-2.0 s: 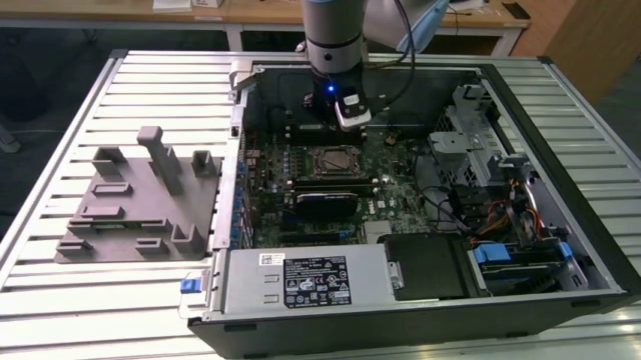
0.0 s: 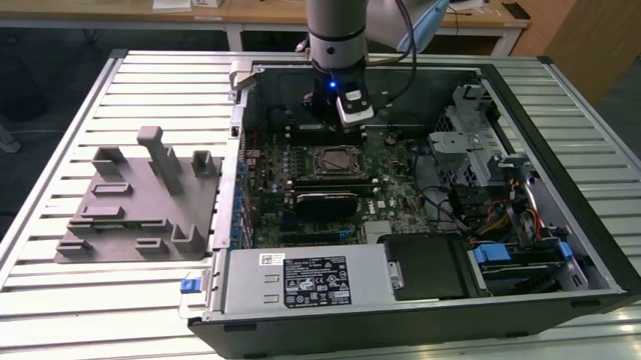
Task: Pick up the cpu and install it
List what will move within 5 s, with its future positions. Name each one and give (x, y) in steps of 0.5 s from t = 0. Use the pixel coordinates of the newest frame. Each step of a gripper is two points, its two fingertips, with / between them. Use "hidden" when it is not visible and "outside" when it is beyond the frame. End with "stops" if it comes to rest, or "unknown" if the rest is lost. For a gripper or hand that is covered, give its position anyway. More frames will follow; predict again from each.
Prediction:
gripper: (340, 142)/(339, 142) (340, 145)/(339, 145) (340, 149)/(339, 149) (340, 153)/(339, 153) (340, 157)/(339, 157) (338, 159)/(338, 159) (338, 159)/(338, 159) (338, 156)/(338, 156) stops

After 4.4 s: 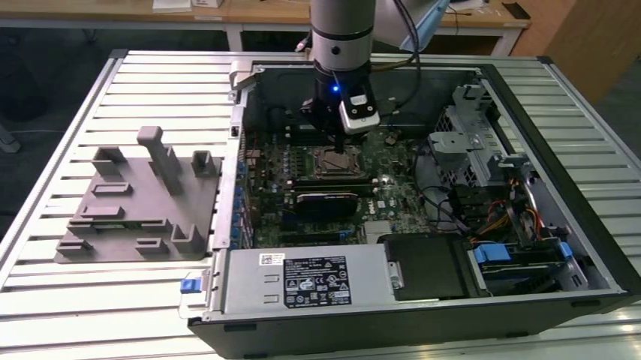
gripper: (339, 154)/(338, 153) (339, 153)/(339, 153) (339, 153)/(339, 153) (339, 155)/(339, 154) (339, 156)/(339, 156) (340, 158)/(339, 158) (340, 160)/(340, 160) (340, 162)/(340, 162) (341, 165)/(340, 165) stops

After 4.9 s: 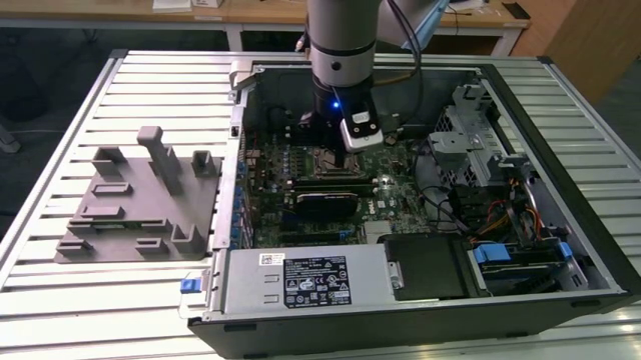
gripper: (339, 168)/(339, 168) (338, 168)/(337, 168) (337, 169)/(337, 169) (335, 170)/(334, 170) (334, 170)/(334, 170) (333, 173)/(333, 173) (330, 174)/(330, 174) (326, 174)/(326, 174) (323, 177)/(323, 177) stops

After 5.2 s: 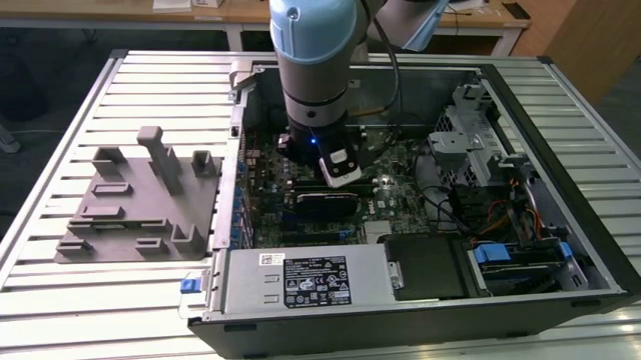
gripper: (319, 177)/(318, 177) (317, 177)/(317, 177) (316, 175)/(316, 174) (316, 174)/(315, 174) (316, 174)/(315, 174) (316, 168)/(316, 168) (317, 163)/(316, 163) (317, 157)/(317, 157) (321, 154)/(320, 153) (325, 154)/(325, 154) (327, 157)/(327, 157)

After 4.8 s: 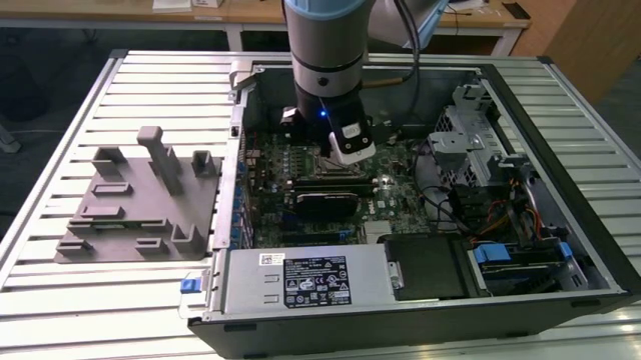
gripper: (326, 156)/(325, 156) (330, 158)/(329, 158) (333, 161)/(333, 161) (333, 164)/(333, 164) (331, 166)/(330, 166) (325, 168)/(325, 168) (323, 171)/(323, 171) (323, 174)/(323, 174) (323, 177)/(323, 177) stops

